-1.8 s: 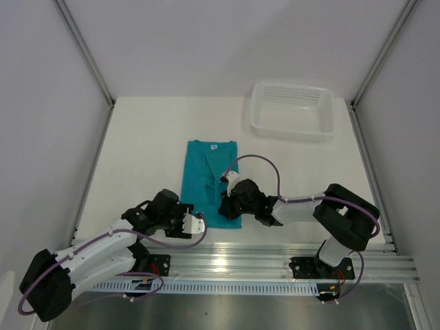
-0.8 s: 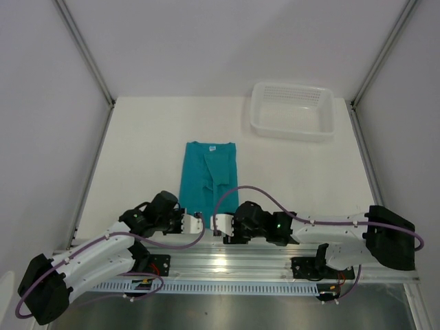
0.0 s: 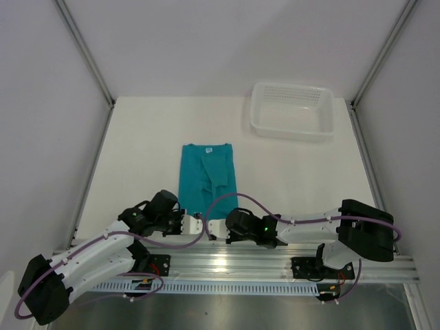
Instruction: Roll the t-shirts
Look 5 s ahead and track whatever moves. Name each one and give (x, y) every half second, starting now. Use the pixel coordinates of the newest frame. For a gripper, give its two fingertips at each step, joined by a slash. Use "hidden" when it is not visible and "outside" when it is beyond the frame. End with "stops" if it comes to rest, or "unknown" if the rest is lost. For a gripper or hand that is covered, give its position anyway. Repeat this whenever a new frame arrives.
teal t-shirt: (208, 188) (211, 198) (211, 200) (211, 198) (212, 196) stops
robot's left gripper: (183, 226)/(183, 226) (178, 237)/(178, 237) (180, 228)/(180, 228) (183, 222)/(183, 222) (184, 221)/(184, 221) (184, 218)/(185, 220) (184, 207)/(186, 213) (184, 204)/(184, 204) (186, 215)/(186, 215) (185, 207)/(186, 211) (182, 222)/(181, 234)
robot's right gripper: (233, 226)/(233, 226) (230, 241)/(230, 241) (232, 228)/(232, 227) (233, 218)/(235, 213) (231, 206)/(236, 198) (218, 217)/(221, 214) (222, 212)/(224, 209) (224, 209)/(226, 207) stops

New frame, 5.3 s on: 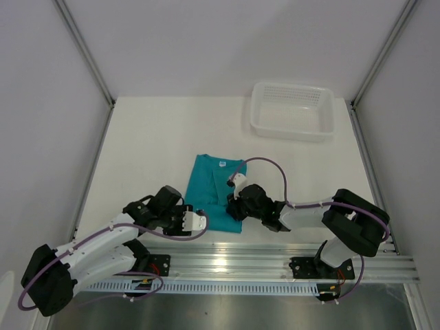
teal t-shirt: (214, 195) (214, 195) (212, 196) (212, 197) (211, 197) (211, 197) (210, 197) (210, 200) (210, 206) (211, 204) (212, 202)
robot's left gripper: (182, 217)/(181, 230) (184, 220)/(183, 225) (180, 224)/(180, 224) (180, 225)/(180, 225) (180, 227)/(180, 227) (180, 227)/(180, 227) (180, 227)/(180, 227) (180, 230)/(180, 230) (177, 237)/(177, 237) (183, 223)/(183, 223) (184, 216)/(184, 216)
robot's right gripper: (226, 210)/(229, 208) (226, 210)/(230, 207) (227, 215)/(231, 207) (233, 239)/(234, 227) (236, 241)/(237, 229) (234, 236)/(235, 223) (235, 233)/(236, 222) (235, 232)/(235, 232) (233, 231)/(233, 231) (237, 220)/(237, 220) (239, 214)/(241, 209)

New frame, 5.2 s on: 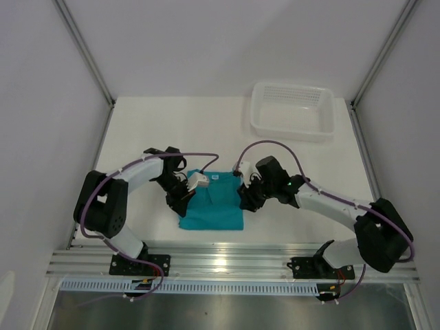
robot's left gripper: (185, 216)/(185, 216) (185, 214)/(185, 214) (185, 212)/(186, 213) (185, 197)/(187, 201) (189, 210)/(189, 211) (189, 208)/(189, 209) (189, 207)/(189, 207) (189, 207)/(189, 208) (189, 208)/(189, 208) (188, 208)/(189, 208) (187, 203)/(189, 206)
robot's right gripper: (240, 207)/(244, 201) (221, 214)/(221, 213) (216, 214)/(216, 214) (220, 210)/(220, 210) (221, 208)/(221, 208) (224, 204)/(224, 204) (236, 203)/(236, 203) (235, 212)/(240, 205) (236, 227)/(237, 214) (235, 224)/(235, 212) (236, 219)/(236, 218)

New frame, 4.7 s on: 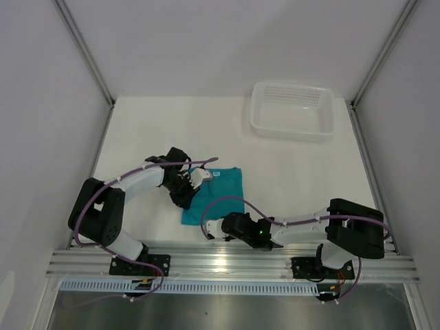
teal t-shirt: (214, 197) (214, 197) (213, 197) (214, 198) (214, 198) (212, 204) (210, 214) (210, 218) (210, 212) (210, 210) (210, 207)
robot's left gripper: (188, 207)/(189, 208) (186, 198)/(189, 204) (181, 195)/(185, 210) (184, 212)/(183, 229) (188, 211)/(187, 224) (182, 220)/(182, 220) (177, 236)/(177, 236) (178, 234)/(178, 234) (180, 226)/(180, 226) (181, 223)/(181, 223) (181, 214)/(181, 214)
robot's right gripper: (236, 220)/(236, 216) (236, 219)/(236, 218) (233, 221)/(233, 220) (233, 223)/(233, 222) (232, 222)/(232, 221) (231, 226)/(231, 225) (230, 240)/(230, 240) (231, 233)/(231, 232) (233, 229)/(233, 223) (232, 228)/(234, 208) (231, 220)/(236, 198)

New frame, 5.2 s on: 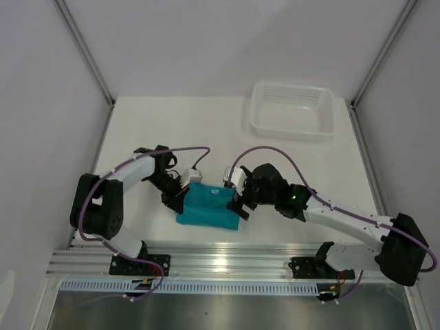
teal t-shirt: (210, 206) (210, 205) (210, 205) (210, 204) (210, 202) (209, 200) (209, 198) stops
robot's left gripper: (182, 212)/(182, 212) (183, 211)/(183, 211) (183, 211)/(183, 211) (183, 211)/(183, 211) (183, 208)/(184, 211) (184, 204)/(184, 206) (185, 199)/(185, 199) (185, 198)/(185, 198) (185, 194)/(186, 196) (180, 186)/(181, 188) (185, 183)/(185, 184)
robot's right gripper: (230, 209)/(238, 185) (232, 174)/(248, 155) (221, 222)/(221, 222) (213, 220)/(213, 220) (214, 209)/(214, 209) (213, 202)/(213, 202) (215, 200)/(215, 200) (216, 193)/(216, 193) (225, 196)/(225, 196) stops

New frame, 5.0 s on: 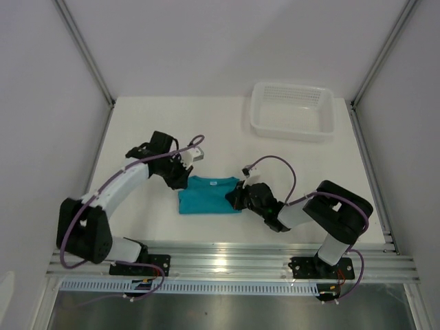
teal t-shirt: (210, 196) (210, 195) (211, 195) (211, 195) (211, 195) (211, 197) (211, 200) (211, 200) (210, 201) (209, 209) (209, 222)
robot's left gripper: (186, 186)/(186, 187) (184, 199)/(184, 200) (177, 191)/(181, 198) (184, 204)/(184, 225) (186, 204)/(186, 214) (185, 210)/(185, 210) (184, 211)/(184, 211) (184, 213)/(184, 213) (184, 213)/(184, 213) (183, 220)/(183, 221) (180, 231)/(180, 232)
robot's right gripper: (226, 195)/(226, 195) (226, 194)/(226, 194) (226, 195)/(226, 195) (226, 195)/(226, 195) (226, 195)/(226, 195) (222, 197)/(229, 190) (231, 224)/(232, 209) (232, 224)/(232, 209) (232, 216)/(232, 206) (231, 219)/(231, 218) (232, 231)/(232, 230)

